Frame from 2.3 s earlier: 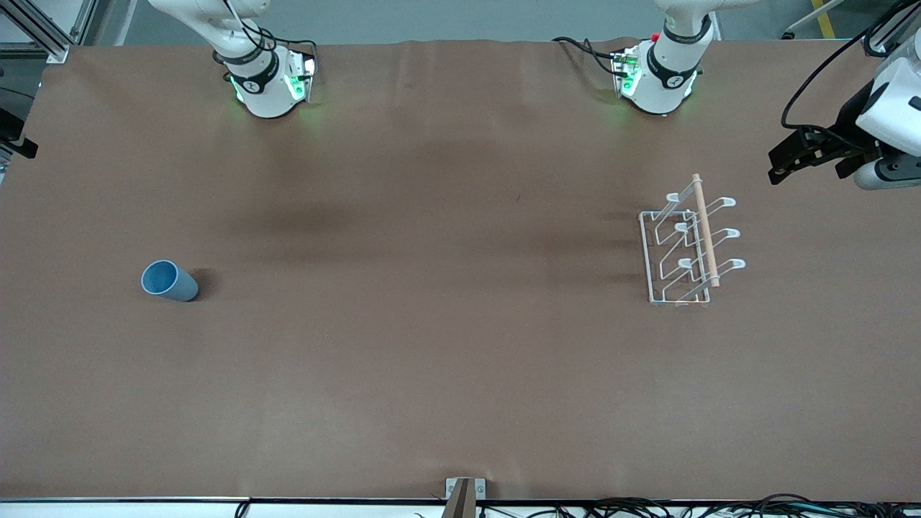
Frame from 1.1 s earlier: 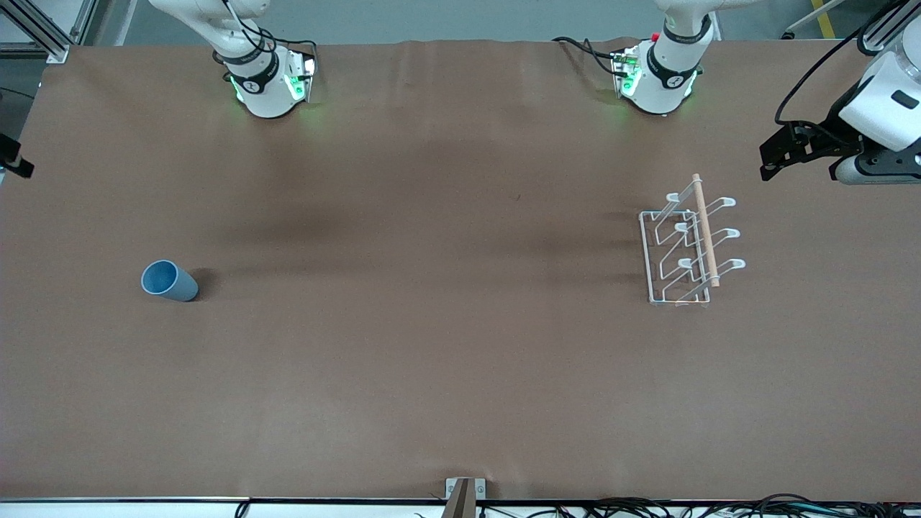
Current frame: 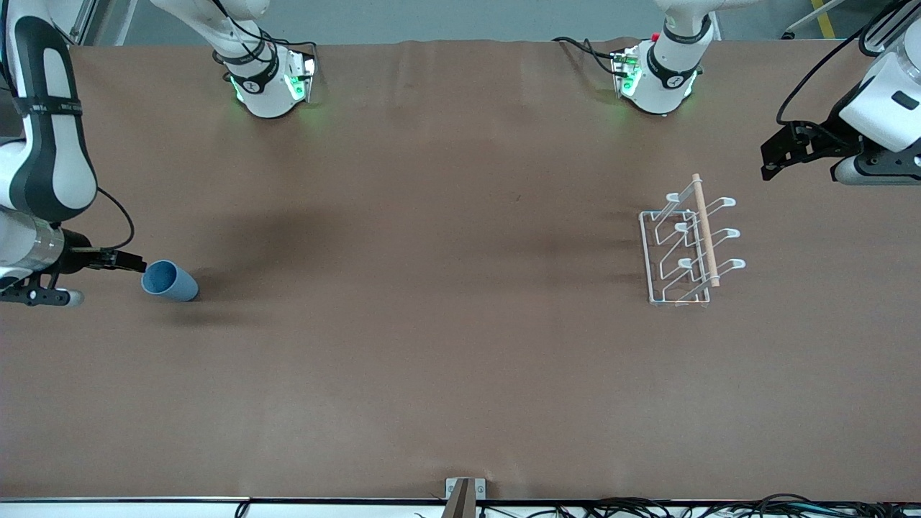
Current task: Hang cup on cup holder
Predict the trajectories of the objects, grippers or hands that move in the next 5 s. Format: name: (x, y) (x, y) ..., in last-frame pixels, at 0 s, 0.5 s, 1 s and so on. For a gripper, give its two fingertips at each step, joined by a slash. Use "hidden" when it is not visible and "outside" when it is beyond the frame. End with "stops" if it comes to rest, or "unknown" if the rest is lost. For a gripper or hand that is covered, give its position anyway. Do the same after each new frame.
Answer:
blue cup: (170, 281) (170, 281) (170, 281) (172, 279) (169, 278) (173, 276) (255, 263) (322, 238) (385, 202) (413, 163) (417, 154)
robot's left gripper: (766, 176)/(830, 177) (764, 174)/(827, 175) (758, 174)/(819, 176) (758, 176)/(819, 177) (757, 175)/(818, 177) (755, 175)/(816, 177) (718, 166)/(778, 179) (629, 122)/(687, 154) (494, 117)/(543, 162) (438, 125)/(477, 170) (424, 117)/(458, 162)
robot's right gripper: (99, 264)/(140, 267) (117, 270)/(155, 274) (130, 270)/(165, 274) (149, 273)/(160, 274) (151, 273)/(153, 273) (145, 274)/(147, 274) (239, 260)/(240, 260) (309, 238)/(310, 238) (369, 204)/(370, 204) (401, 163)/(402, 163) (402, 156)/(403, 155)

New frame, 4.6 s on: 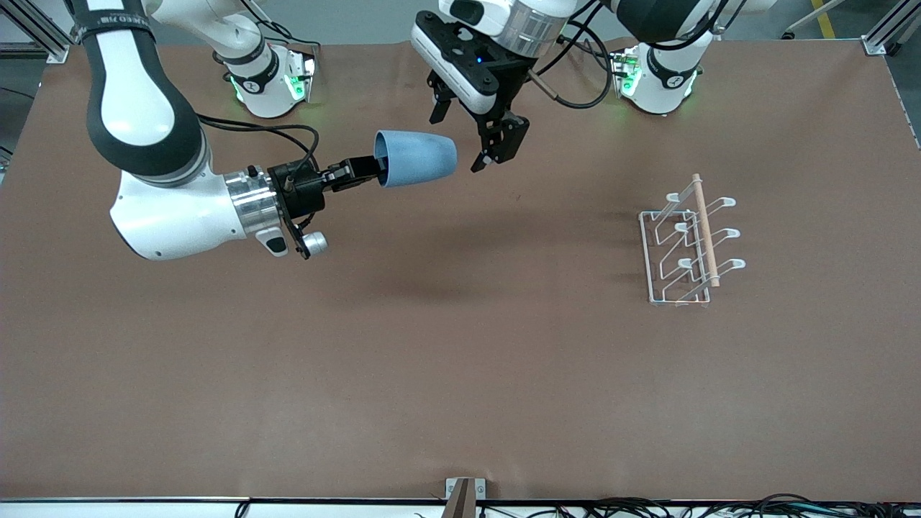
blue cup: (416, 158) (417, 153) (421, 148) (424, 149) (424, 150) (457, 163) (560, 193) (688, 236) (746, 265) (756, 266) (722, 248)
robot's left gripper: (435, 124)/(474, 169) (422, 115)/(455, 160) (421, 116)/(450, 162) (423, 131)/(446, 174) (424, 137)/(443, 173) (452, 143)/(472, 178) (562, 171)/(585, 203) (702, 216)/(723, 253) (760, 251)/(769, 291) (760, 249)/(766, 288) (727, 230)/(736, 264)
robot's right gripper: (401, 160)/(402, 160) (403, 155)/(403, 155) (407, 152)/(408, 151) (409, 150)/(411, 149) (409, 151)/(411, 149) (405, 153)/(411, 148) (340, 203)/(358, 198) (224, 242)/(258, 241) (84, 232)/(134, 234) (33, 196)/(91, 198) (24, 165)/(83, 167)

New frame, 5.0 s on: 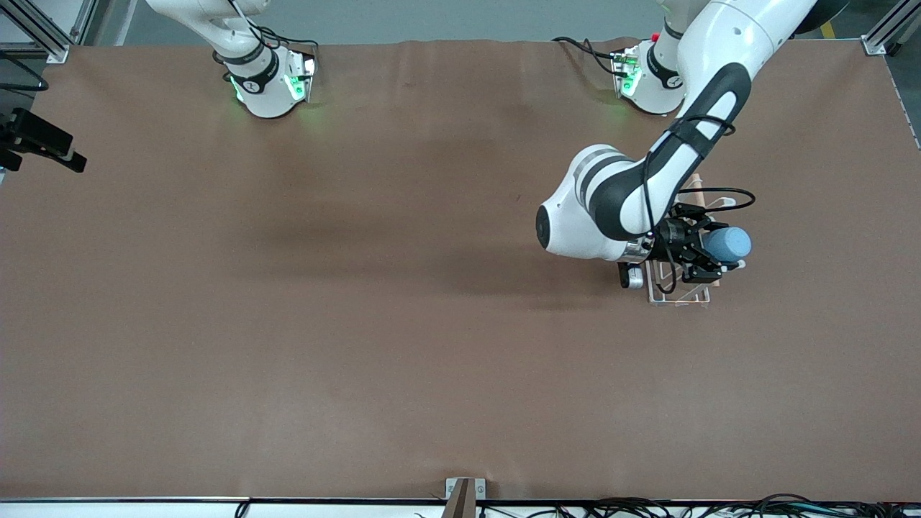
blue cup: (722, 248) (709, 254) (695, 261) (680, 269) (672, 275) stops
robot's left gripper: (728, 230)/(737, 264) (712, 232)/(722, 263) (706, 238)/(716, 269) (703, 239)/(715, 277) (690, 230)/(721, 261) (664, 215)/(717, 226) (659, 218)/(722, 222) (673, 193)/(741, 195) (730, 185)/(794, 180) (755, 164)/(818, 158) (758, 165)/(817, 162)

